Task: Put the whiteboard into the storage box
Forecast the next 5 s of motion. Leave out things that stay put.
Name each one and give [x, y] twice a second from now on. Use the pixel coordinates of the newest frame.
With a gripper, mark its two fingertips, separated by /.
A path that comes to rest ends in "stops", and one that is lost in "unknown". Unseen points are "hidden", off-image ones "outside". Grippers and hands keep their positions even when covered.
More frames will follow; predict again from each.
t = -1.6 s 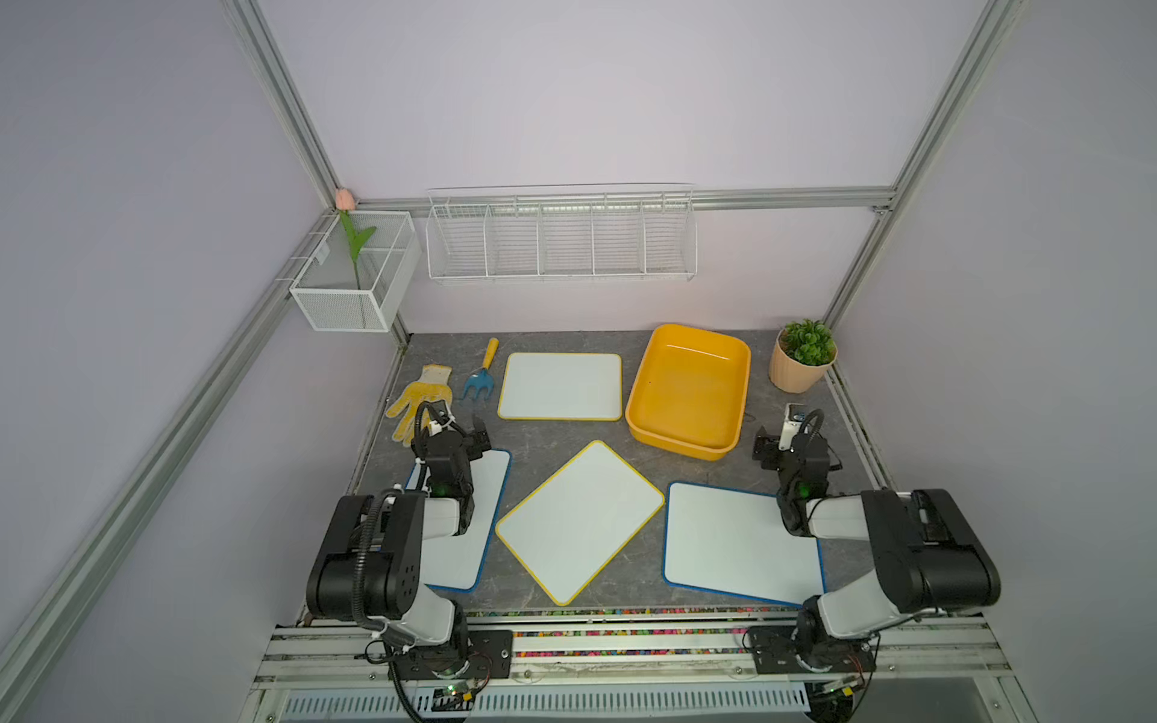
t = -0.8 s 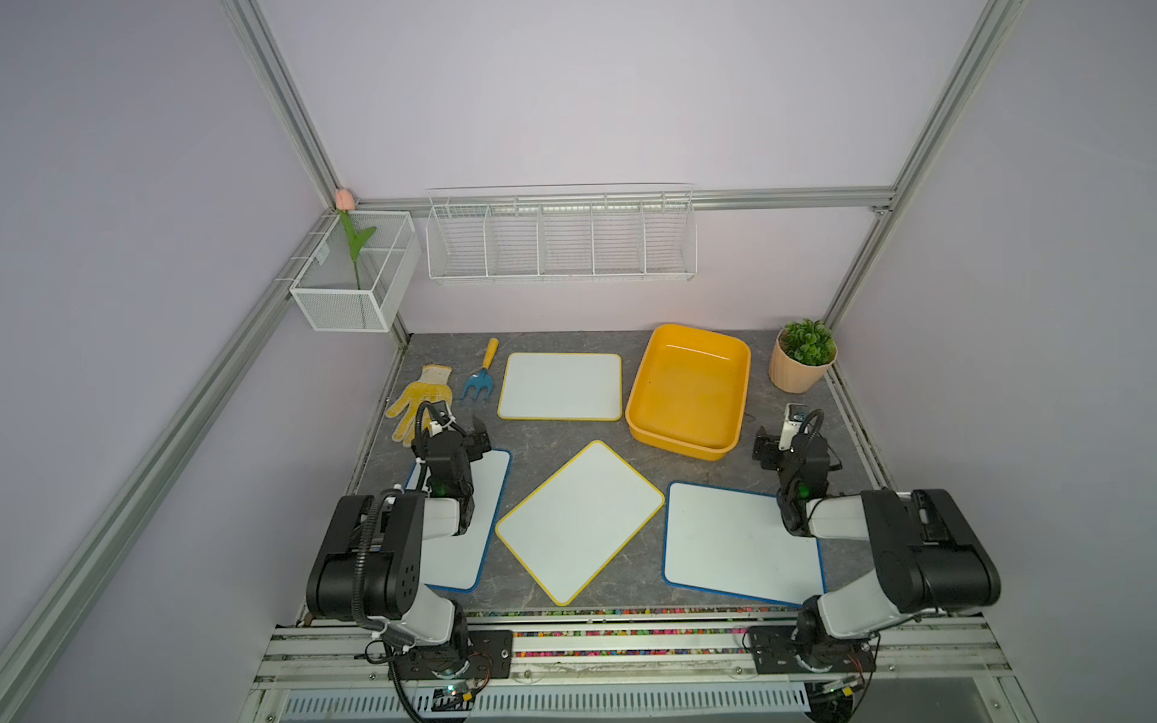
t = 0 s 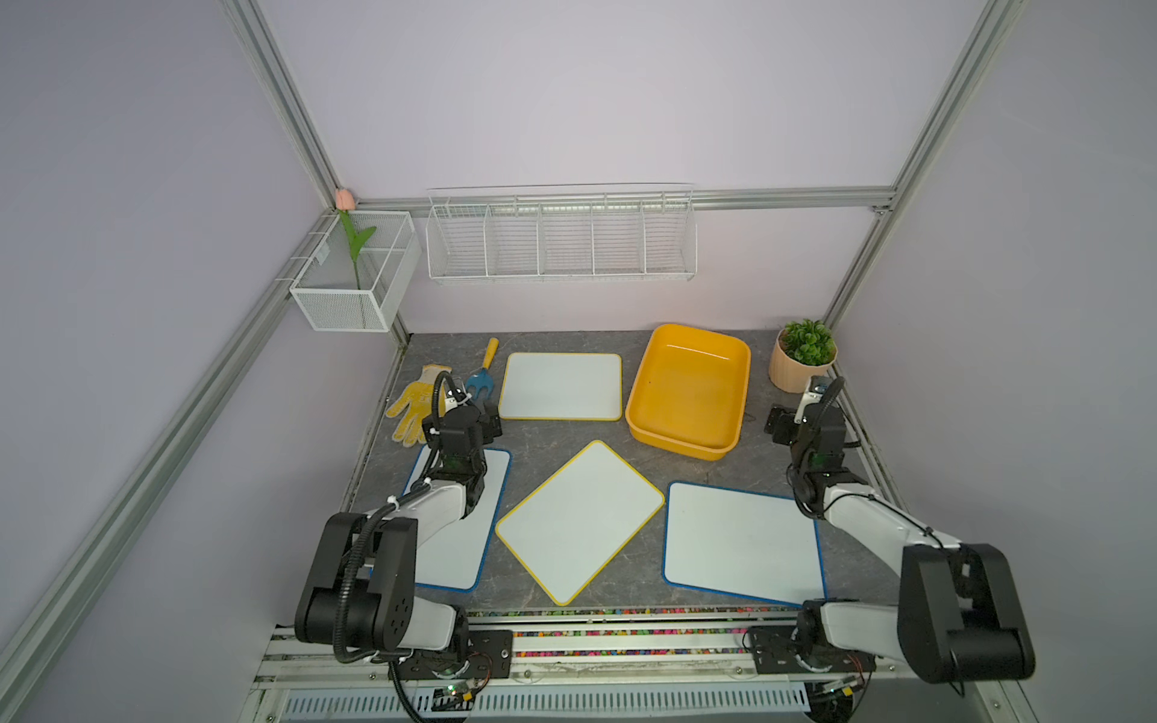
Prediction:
yellow-framed whiteboard: [580, 521] [580, 521] [580, 521] [580, 521] [580, 521] [580, 520] [578, 514] [583, 509] [588, 501] stops
robot's left gripper: [436, 412]/[482, 403] [452, 390]/[500, 380] [503, 432]/[549, 435] [529, 462]/[570, 470] [533, 475]/[573, 482] [532, 475]/[570, 478] [541, 481]/[579, 479] [539, 495]/[576, 489] [538, 497]/[575, 487] [532, 502]/[572, 491] [528, 489]/[567, 477]
robot's right gripper: [780, 403]/[822, 412] [760, 409]/[804, 421] [656, 466]/[697, 472] [617, 509]/[653, 527] [607, 523]/[640, 546] [597, 513]/[629, 537] [600, 501]/[634, 520] [603, 484]/[638, 496] [598, 474]/[634, 478] [589, 466]/[624, 465] [588, 459]/[623, 455]

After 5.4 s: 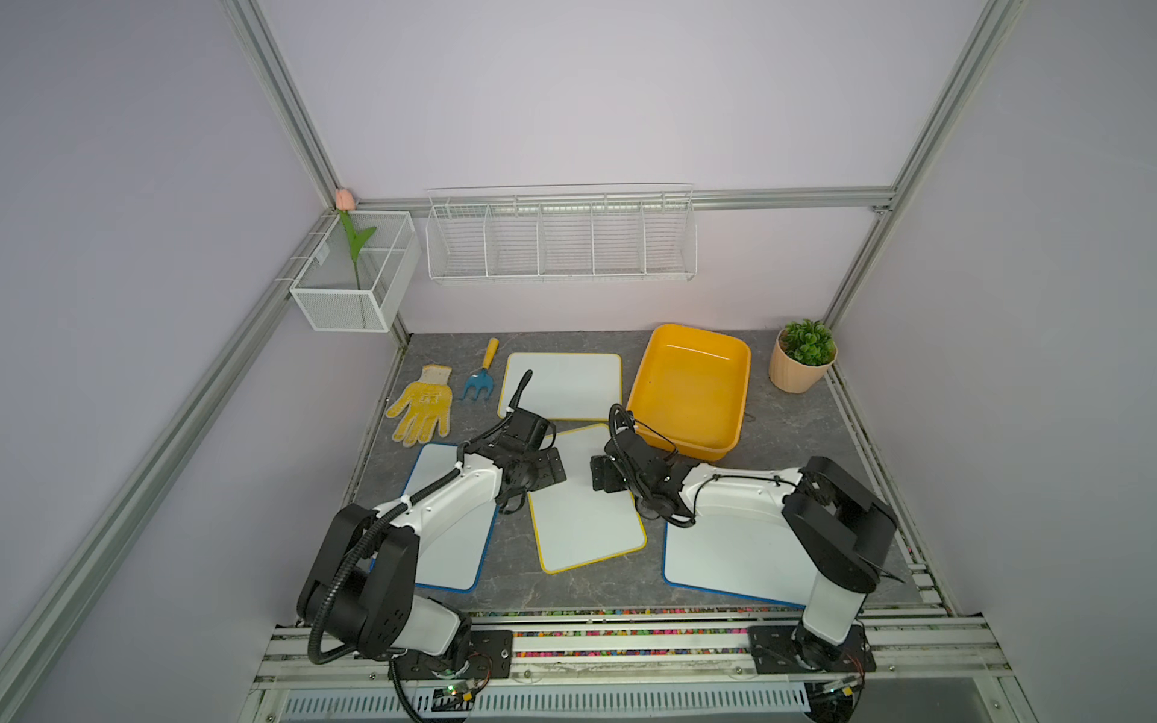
robot's left gripper: [513, 486]/[556, 471] [510, 498]/[552, 480] [521, 492]/[562, 476] [530, 489]/[570, 471] [537, 488]/[573, 461] [541, 488]/[565, 452] [556, 480]/[572, 446] [561, 468]/[579, 440] [558, 468]/[575, 443] [557, 469]/[568, 453] [559, 465]/[566, 457]

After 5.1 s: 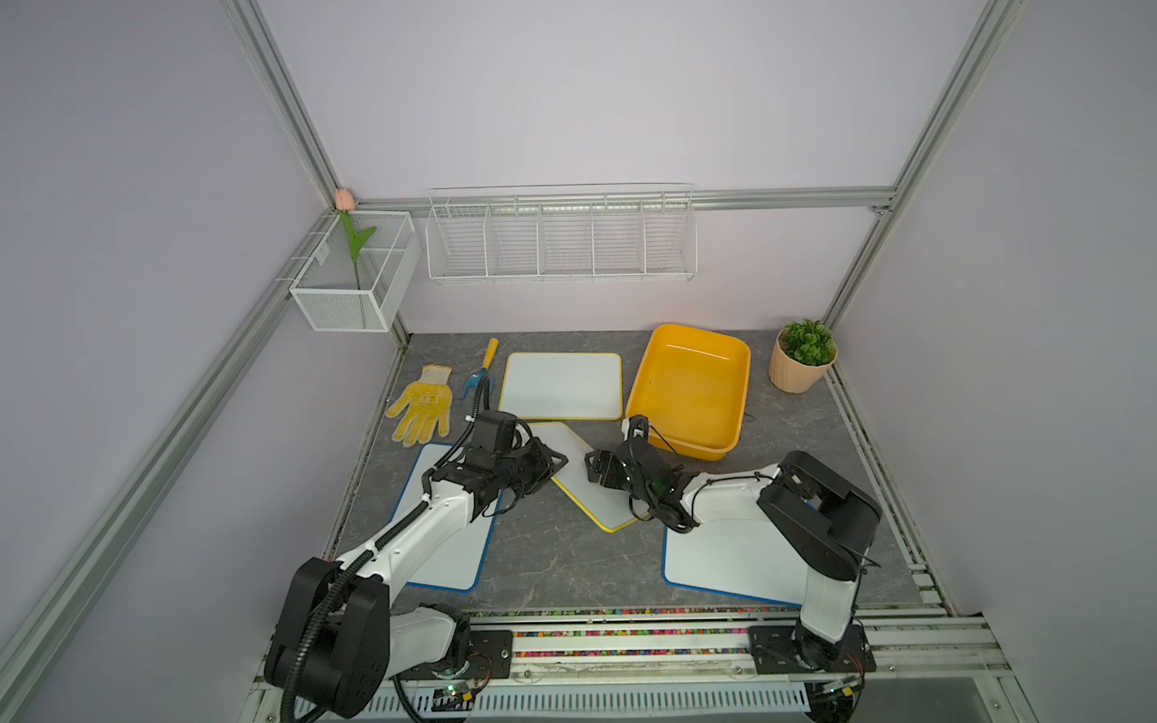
yellow-framed whiteboard: [591, 475] [588, 479] [586, 484] [578, 486] [566, 486] [564, 480] [572, 462] [588, 440] [594, 431] [599, 426] [600, 413]
robot's left gripper: [560, 464]/[565, 458] [558, 468]/[563, 462] [549, 474]/[555, 468] [541, 474]/[552, 460] [532, 472]/[539, 461] [531, 465]/[532, 463] [542, 433]/[543, 431] [556, 415]/[557, 414] [557, 410]/[559, 409] [560, 406]/[561, 404] [561, 395]/[561, 393]
robot's right gripper: [587, 458]/[618, 464] [594, 469]/[627, 469] [597, 477]/[631, 473] [598, 489]/[633, 483] [599, 492]/[633, 485] [608, 491]/[643, 484] [629, 459]/[666, 452] [649, 444]/[685, 442] [659, 464]/[697, 432] [628, 505]/[653, 459] [613, 500]/[634, 454]

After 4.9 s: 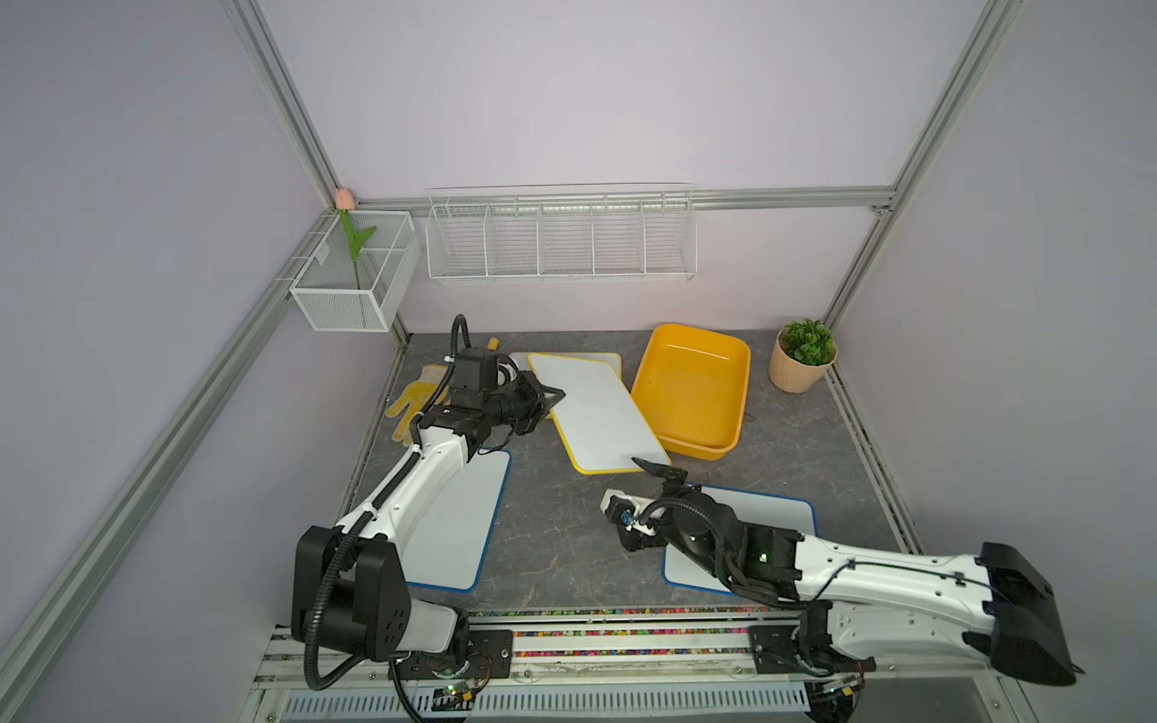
yellow-framed whiteboard: [600, 414] [600, 412] [598, 412] [598, 414] [610, 396] [643, 377] [673, 379] [685, 369] [688, 378] stops
robot's left gripper: [561, 396]/[562, 394] [559, 395]/[560, 393] [559, 397]/[560, 395] [559, 400]/[561, 395] [553, 389]/[563, 364] [531, 385]/[563, 365] [515, 385]/[561, 382] [520, 391]/[565, 398] [529, 385]/[572, 391] stops
robot's right gripper: [614, 507]/[635, 459] [609, 467]/[620, 446] [607, 450]/[611, 442] [612, 443]/[613, 440] [638, 416]/[640, 414] [659, 392]/[660, 390] [664, 387]/[664, 385] [671, 371]/[671, 370] [672, 375]/[672, 374] [671, 377]/[671, 375] [680, 383]/[681, 382]

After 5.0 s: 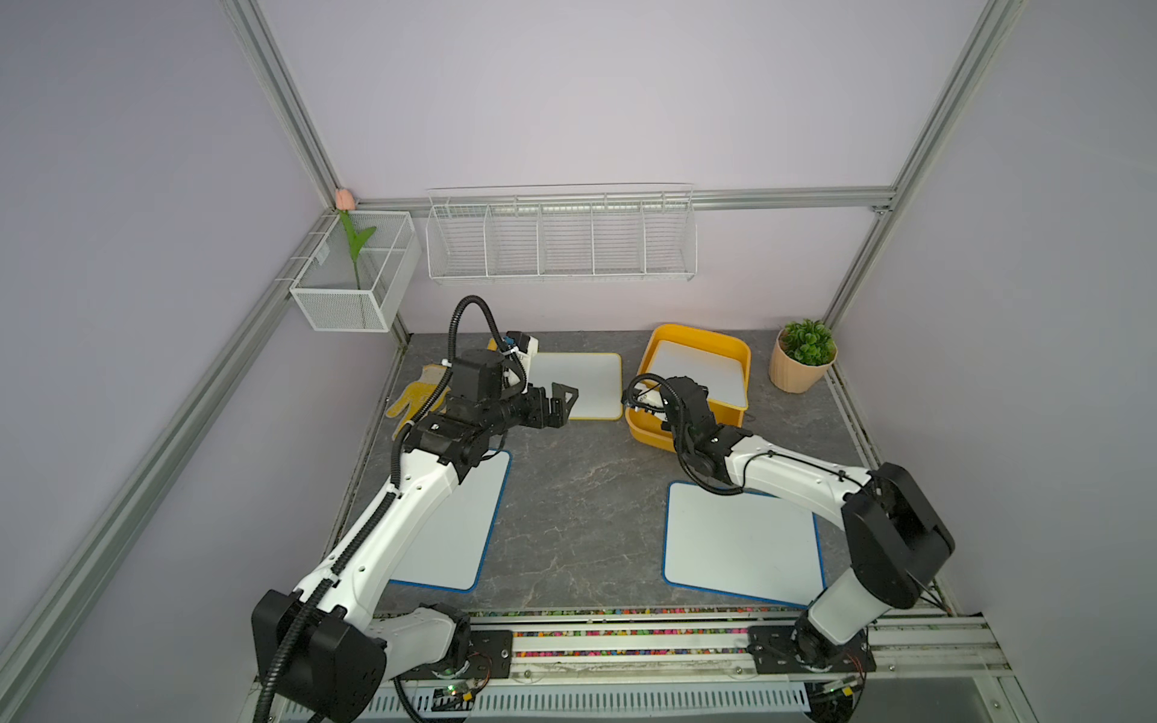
robot's left gripper: [531, 387]/[574, 392] [530, 390]/[573, 395] [530, 392]/[572, 395] [532, 393]/[574, 396] [532, 394]/[574, 396] [529, 397]/[571, 398] [533, 420]/[576, 416] [590, 470]/[637, 469] [633, 486]/[681, 483] [646, 490]/[694, 487] [636, 503]/[683, 499]
robot's right gripper: [680, 384]/[681, 383] [679, 389]/[680, 387] [679, 396]/[682, 387] [673, 417]/[682, 389] [669, 421]/[685, 385] [671, 432]/[687, 396] [688, 403]/[727, 385] [777, 459]/[818, 482] [802, 496]/[832, 533] [803, 515]/[829, 554] [795, 509]/[820, 548]

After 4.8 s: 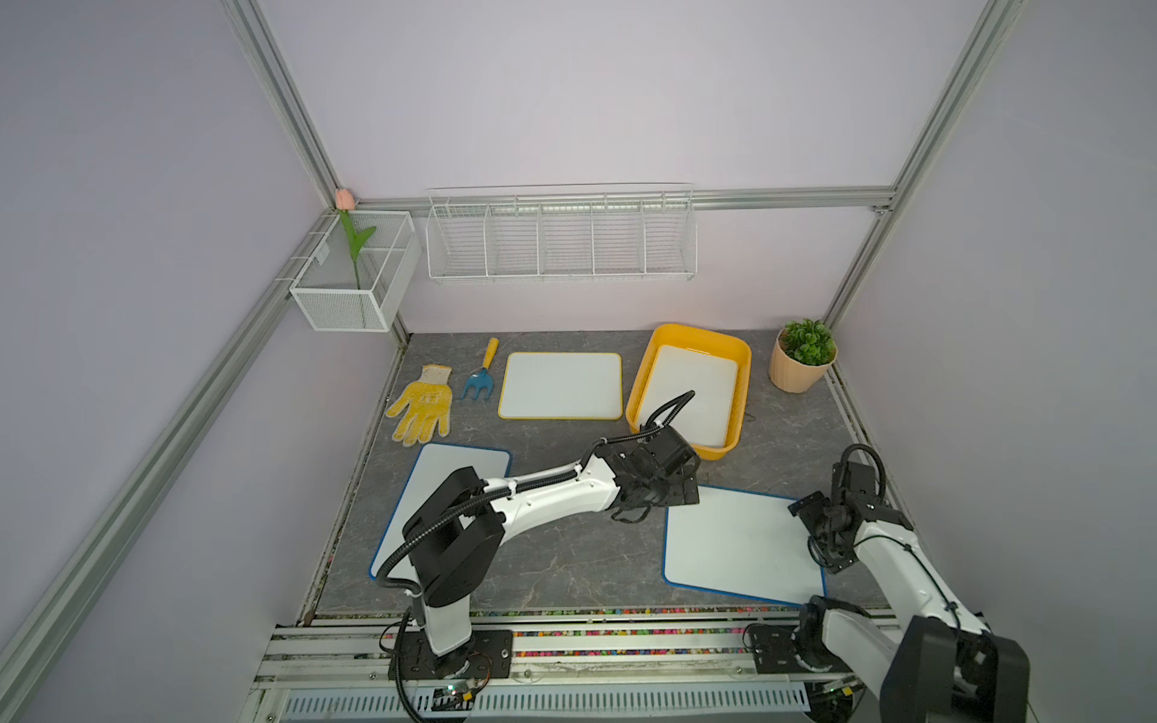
blue-framed whiteboard: [743, 542] [723, 542] [707, 543] [695, 544] [680, 539] [624, 540] [605, 543] [602, 544] [609, 541] [606, 526] [594, 520]
robot's left gripper: [645, 493]/[692, 489] [615, 509]/[661, 503] [595, 518]/[640, 507] [613, 524]/[652, 504] [604, 515]/[641, 490] [563, 497]/[598, 470] [526, 488]/[564, 462] [502, 544]/[541, 513] [528, 544]/[565, 514] [529, 519]/[567, 492] [531, 487]/[569, 464]
robot's right gripper: [799, 515]/[825, 554] [779, 504]/[803, 541] [756, 496]/[779, 532] [743, 490]/[767, 524] [729, 489]/[756, 520] [661, 480]/[691, 505] [635, 474]/[666, 496] [637, 489]/[674, 493] [637, 493]/[674, 493] [634, 493]/[672, 494] [622, 495]/[660, 496]

